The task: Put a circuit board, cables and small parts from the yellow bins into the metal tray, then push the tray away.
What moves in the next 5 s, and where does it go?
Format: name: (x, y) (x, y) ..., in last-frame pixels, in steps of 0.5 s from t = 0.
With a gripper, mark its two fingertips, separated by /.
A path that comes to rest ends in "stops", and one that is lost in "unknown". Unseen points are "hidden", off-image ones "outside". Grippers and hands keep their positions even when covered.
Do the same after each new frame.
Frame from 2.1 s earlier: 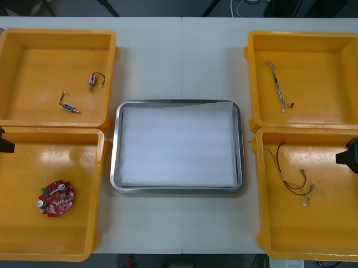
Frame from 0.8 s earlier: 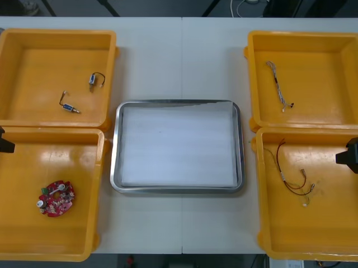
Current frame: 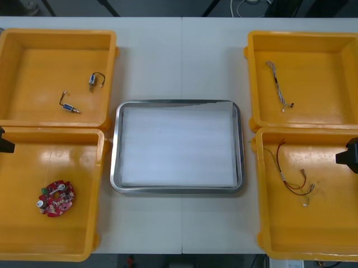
multicoloured cable: (290, 175) (290, 175) (290, 175) (290, 175) (290, 175) (290, 175) (290, 175) (290, 175) (290, 175) (298, 170) (308, 163)
robot's left gripper: (14, 149)/outside (14, 149)/outside (14, 149)/outside (14, 151)/outside (19, 155)/outside (32, 177)/(13, 179) (39, 189)/(20, 190) (44, 197)/(26, 197) (51, 199)/(33, 198) (50, 200)/(32, 201) (49, 204)/(36, 204)
robot's right gripper: (336, 160)/outside (336, 160)/outside (336, 160)/outside (334, 155)/(357, 157) (317, 169)/(339, 169) (288, 168)/(307, 165) (283, 175)/(299, 169) (276, 180)/(291, 174) (278, 185)/(290, 180) (285, 183)/(285, 183) (310, 180)/(310, 180)

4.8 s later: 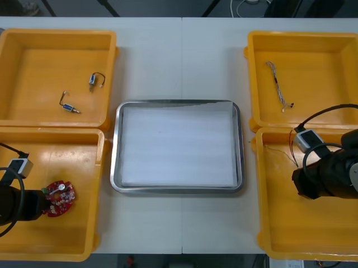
red circuit board: (57, 198) (55, 199) (47, 194) (48, 180) (74, 164) (99, 149) (127, 154) (139, 164) stops
multicoloured cable: (303, 166) (316, 159) (326, 155) (330, 155) (329, 155) (328, 155) (327, 155) (327, 155) (327, 155) (315, 152) (296, 147)
robot's left gripper: (49, 204)/(32, 204) (45, 203)/(40, 203) (39, 202)/(33, 202) (22, 180)/(16, 180) (38, 156)/(31, 155) (86, 149)/(80, 148) (117, 155)/(111, 153) (130, 166)/(124, 164) (132, 168)/(127, 167) (139, 169)/(122, 164) (135, 155)/(115, 152)
robot's right gripper: (300, 180)/(301, 179) (322, 175)/(322, 175) (321, 165)/(322, 165) (330, 166)/(330, 166) (326, 167)/(327, 167) (326, 166)/(326, 166) (326, 166)/(326, 166) (326, 166)/(326, 166) (326, 166)/(326, 166) (326, 166)/(326, 166) (319, 163)/(319, 163)

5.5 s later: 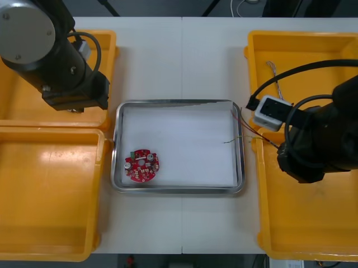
multicoloured cable: (276, 142) (225, 138) (201, 151) (190, 160) (190, 162) (190, 165) stops
small blue solenoid with wire: (68, 106) (68, 106) (68, 106) (68, 106) (68, 106) (69, 106) (70, 105) (78, 98) (100, 104) (132, 123) (142, 131)
robot's left gripper: (106, 108)/(85, 110) (84, 96)/(64, 102) (74, 92)/(58, 102) (70, 91)/(56, 101) (73, 103)/(59, 113) (72, 107)/(68, 110) (71, 105)/(66, 108) (72, 95)/(67, 98) (105, 102)/(98, 104) (140, 125)/(134, 125) (148, 133)/(142, 133)
robot's right gripper: (280, 153)/(280, 152) (235, 151)/(236, 151) (217, 156)/(217, 155) (195, 162)/(195, 162) (199, 170)/(199, 170) (200, 178)/(200, 163) (202, 170)/(204, 151) (215, 150)/(219, 130) (228, 120)/(236, 100) (270, 89)/(284, 73) (300, 85)/(319, 76)

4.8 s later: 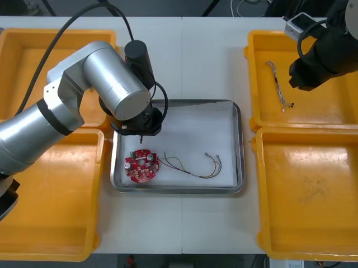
grey twisted cable: (279, 87) (279, 87) (279, 87) (279, 87) (279, 87) (279, 87) (279, 87) (280, 86) (287, 84) (300, 83) (290, 81)
robot's left gripper: (147, 132)/(141, 131) (148, 132)/(140, 132) (152, 133)/(135, 132) (147, 113)/(128, 115) (118, 87)/(100, 91) (101, 73)/(84, 79) (95, 69)/(79, 74) (93, 69)/(78, 74) (94, 76)/(79, 81) (99, 79)/(84, 83) (100, 79)/(86, 84)
robot's right gripper: (292, 85)/(309, 74) (310, 87)/(329, 79) (304, 77)/(322, 74) (284, 71)/(300, 71) (277, 81)/(292, 82) (273, 80)/(288, 84) (271, 85)/(287, 88) (275, 88)/(283, 89) (282, 86)/(282, 86) (304, 79)/(304, 79) (295, 68)/(295, 68)

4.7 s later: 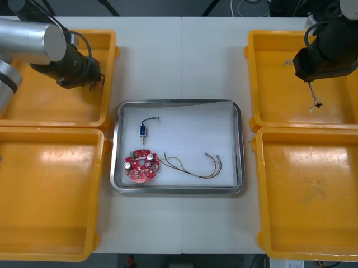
grey twisted cable: (306, 83) (279, 81) (251, 91) (221, 108) (203, 121) (196, 131) stops
small metal solenoid with wire: (95, 81) (95, 81) (95, 81) (95, 80) (90, 76) (81, 71) (73, 66) (72, 70) (73, 71) (110, 90) (148, 112)
robot's left gripper: (100, 79)/(86, 84) (101, 77)/(87, 82) (97, 79)/(92, 81) (97, 79)/(92, 81) (93, 79)/(88, 80) (83, 69)/(78, 71) (77, 65)/(71, 66) (76, 69)/(70, 70) (77, 70)/(71, 71) (113, 88)/(106, 89) (151, 109)/(145, 110)
robot's right gripper: (306, 81)/(306, 81) (284, 72)/(284, 72) (252, 100)/(252, 100) (219, 104)/(220, 104) (202, 127)/(202, 126) (196, 129)/(197, 127) (200, 138)/(203, 120) (222, 134)/(227, 115) (245, 97)/(257, 81) (283, 94)/(303, 87) (314, 110)/(335, 109)

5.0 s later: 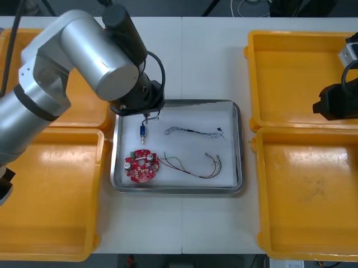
small metal solenoid with wire: (148, 112) (150, 118) (151, 124) stops
robot's left gripper: (151, 109)/(145, 110) (158, 122)/(152, 122) (164, 122)/(147, 123) (160, 116)/(143, 118) (113, 99)/(93, 103) (53, 103)/(33, 107) (23, 141)/(2, 142) (12, 163)/outside (11, 155)/outside stops
robot's right gripper: (314, 110)/(335, 109) (329, 133)/(350, 136) (337, 151)/outside (338, 152)/outside (336, 150)/outside (296, 148)/(314, 139) (246, 169)/(259, 153) (192, 174)/(200, 154) (187, 198)/(190, 178) (179, 200)/(181, 181) (177, 202)/(178, 188)

